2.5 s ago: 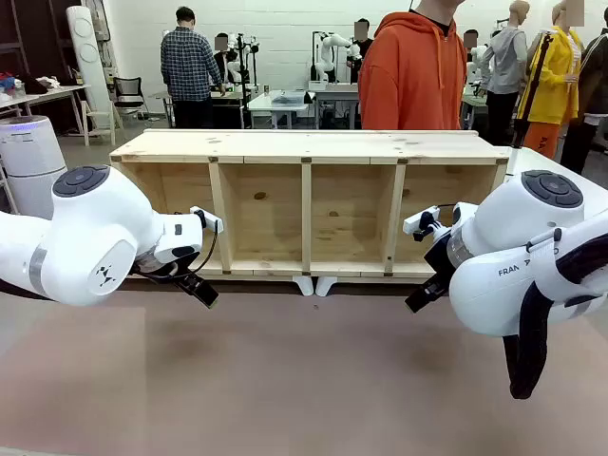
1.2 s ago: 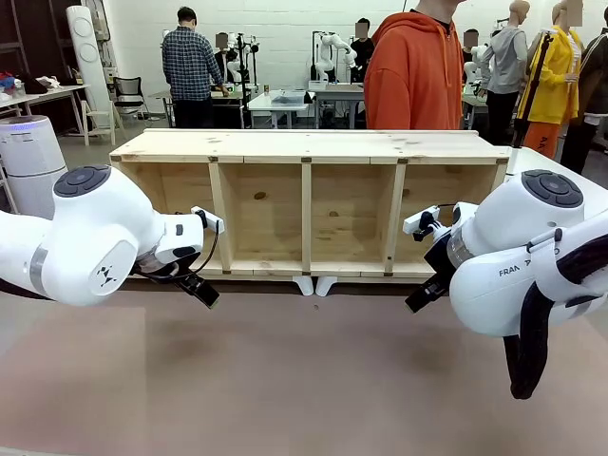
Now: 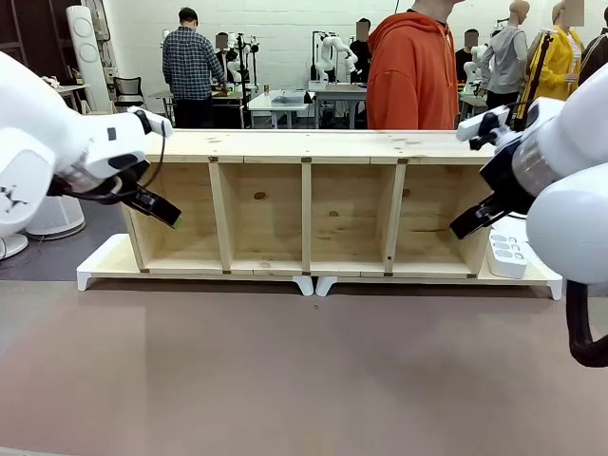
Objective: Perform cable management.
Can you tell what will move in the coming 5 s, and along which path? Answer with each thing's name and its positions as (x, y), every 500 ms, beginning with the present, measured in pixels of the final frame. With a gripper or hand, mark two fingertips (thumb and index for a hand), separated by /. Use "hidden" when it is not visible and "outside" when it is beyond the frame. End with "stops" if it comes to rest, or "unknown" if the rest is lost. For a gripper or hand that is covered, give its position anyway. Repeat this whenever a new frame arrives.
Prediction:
black power cable with plug: (534, 213) (534, 213) (534, 213) (534, 213) (534, 213) (534, 213) (521, 203) (361, 80) (222, 84) hidden hidden
hand on the left: outside outside outside outside outside outside (490, 83)/(500, 88) (357, 59)/(365, 64) (220, 73)/(227, 79) outside outside
hand on the right: outside outside outside outside (504, 151)/(511, 156) (507, 178)/(516, 180) (483, 63)/(493, 60) outside outside outside outside
robot's left gripper: (176, 221)/(139, 202) (139, 194)/(97, 175) (124, 196)/(81, 178) stops
robot's right gripper: (502, 211)/(459, 232) (546, 186)/(494, 207) (553, 185)/(499, 206) stops

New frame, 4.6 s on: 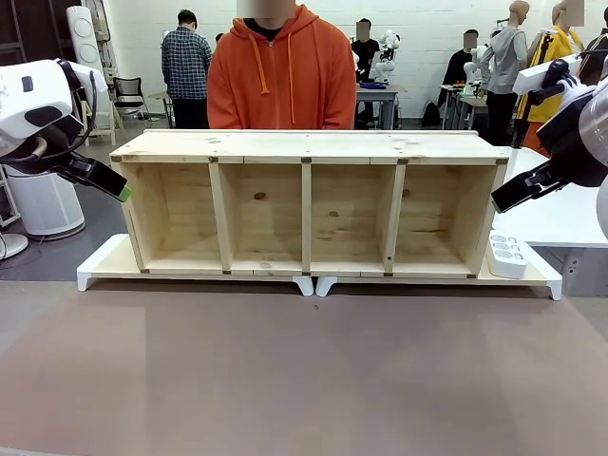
black power cable with plug: hidden hidden hidden hidden (237, 288) (237, 296) (237, 307) (242, 325) (250, 337) stops

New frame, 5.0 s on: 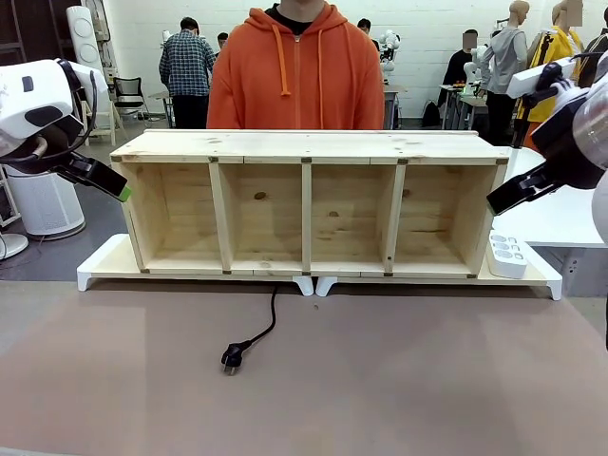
robot's right gripper: (543, 188)/(491, 209) (430, 195)/(390, 219) (354, 226)/(313, 243) (326, 254)/(281, 259) (274, 287)/(228, 283) (270, 305)/(223, 300) (269, 304)/(222, 300) (266, 318)/(220, 313) (267, 341)/(222, 333) (271, 352)/(229, 343) (259, 355)/(229, 348)

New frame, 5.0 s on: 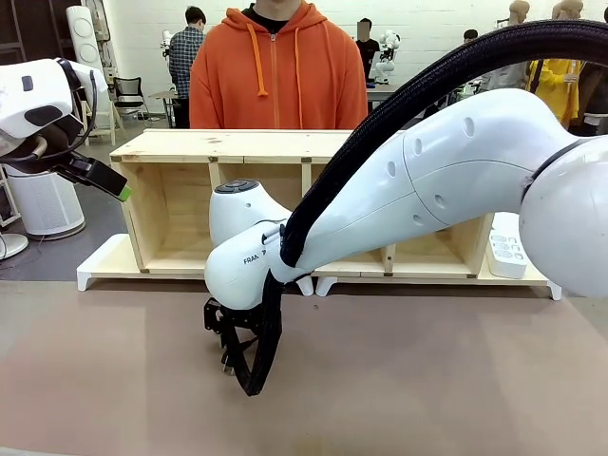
black power cable with plug: (252, 339) (252, 339) (253, 340) (253, 340) (256, 339) (274, 331) (293, 323) (311, 324) (315, 323) (336, 311) (389, 282)
robot's right gripper: (259, 355)/(229, 348) (254, 353)/(245, 351) (254, 352)/(247, 351) (254, 352)/(247, 351) (255, 350)/(248, 349) (285, 332)/(278, 330) (311, 334)/(303, 331) (342, 342)/(334, 337) (343, 342)/(335, 338) (373, 337)/(365, 332) (462, 291)/(453, 285)

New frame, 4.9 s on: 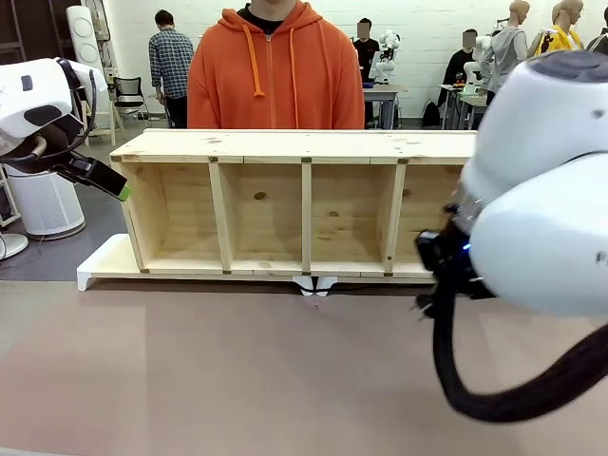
black power cable with plug: (382, 287) (418, 263) (446, 255) (449, 238) (445, 227) (449, 227) (453, 227) (451, 223) (447, 218) (446, 217) (448, 221)
robot's right gripper: (445, 300)/(436, 294) (534, 261)/(524, 255) outside/(600, 246) (590, 213)/(579, 210) (588, 199)/(577, 197) (585, 199)/(574, 197) (593, 198)/(582, 196) outside/(599, 175) (566, 154)/(557, 154) (571, 156)/(562, 155) (593, 158)/(584, 157)

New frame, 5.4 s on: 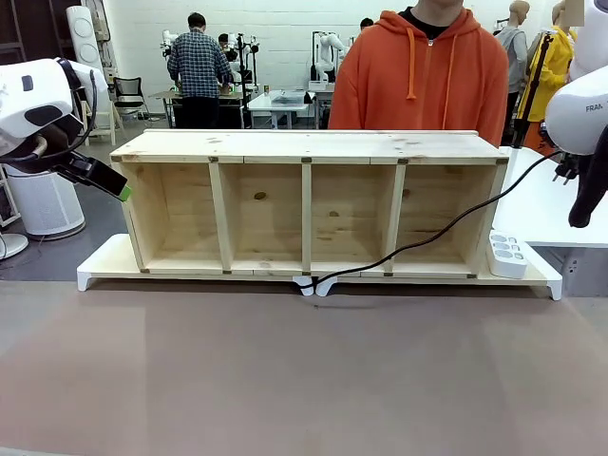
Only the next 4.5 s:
black power cable with plug: (450, 225) (450, 228) (450, 228) (451, 228) (452, 227) (452, 227) (456, 223) (457, 226) (460, 235) (464, 252)
hand on the right: outside outside outside outside outside (548, 154)/(534, 161) (547, 157)/(532, 164) (557, 172)/(549, 183) (575, 185)/(564, 193) (604, 198)/(597, 208)
robot's right gripper: (576, 157)/(566, 157) (565, 158)/(556, 158) (565, 158)/(556, 158) (565, 158)/(556, 158) (565, 158)/(556, 158) (572, 158)/(551, 158) (588, 159)/(542, 159) (594, 158)/(540, 157) stops

